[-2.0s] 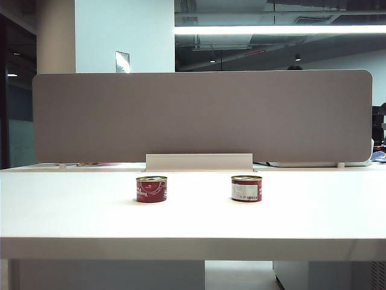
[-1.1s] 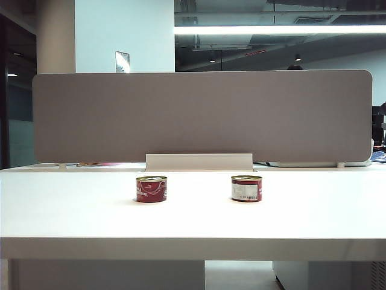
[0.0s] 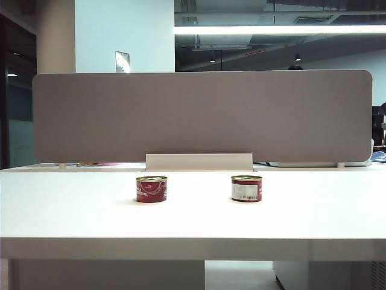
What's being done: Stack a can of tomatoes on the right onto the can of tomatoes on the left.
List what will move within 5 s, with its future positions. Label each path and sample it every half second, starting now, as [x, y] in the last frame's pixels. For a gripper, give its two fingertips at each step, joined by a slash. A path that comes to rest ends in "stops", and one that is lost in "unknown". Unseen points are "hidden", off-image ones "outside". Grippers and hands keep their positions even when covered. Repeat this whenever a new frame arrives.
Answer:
red tomato can with white barcode label: [247, 188] [247, 188] [247, 188] [247, 188] [247, 188] [247, 188] [247, 188] [247, 188] [247, 188] [238, 174] [226, 156]
robot's right gripper: outside outside outside [340, 59]/[344, 61] [293, 95]/[298, 97] [238, 128]/[271, 134] [228, 157]/[263, 158] [231, 186]/[267, 183] [228, 193]/[264, 190] [236, 195]/[257, 193] [213, 162]/[234, 161]

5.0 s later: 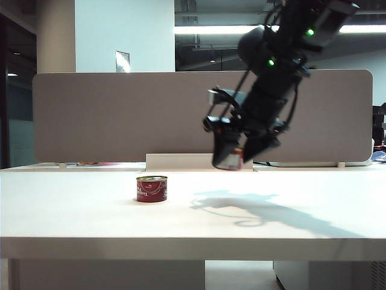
red tomato can with white barcode label: [229, 158] [169, 126] [164, 140] [158, 154] [154, 166] stops
robot's right gripper: [216, 164]/[237, 163] [157, 129]/[179, 129] [140, 155]/[163, 155] [139, 162]/[162, 162] [140, 171]/[162, 170] [138, 174]/[162, 173] [134, 174]/[163, 172] [137, 168]/[168, 166] [188, 85]/[199, 85] [266, 52]/[267, 52] [323, 49]/[324, 49]

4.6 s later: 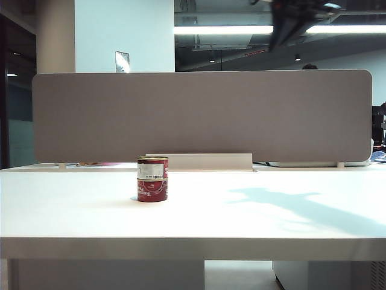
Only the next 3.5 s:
robot's right gripper: [272, 50]/[273, 50] [329, 50]/[330, 50] outside outside outside outside outside outside

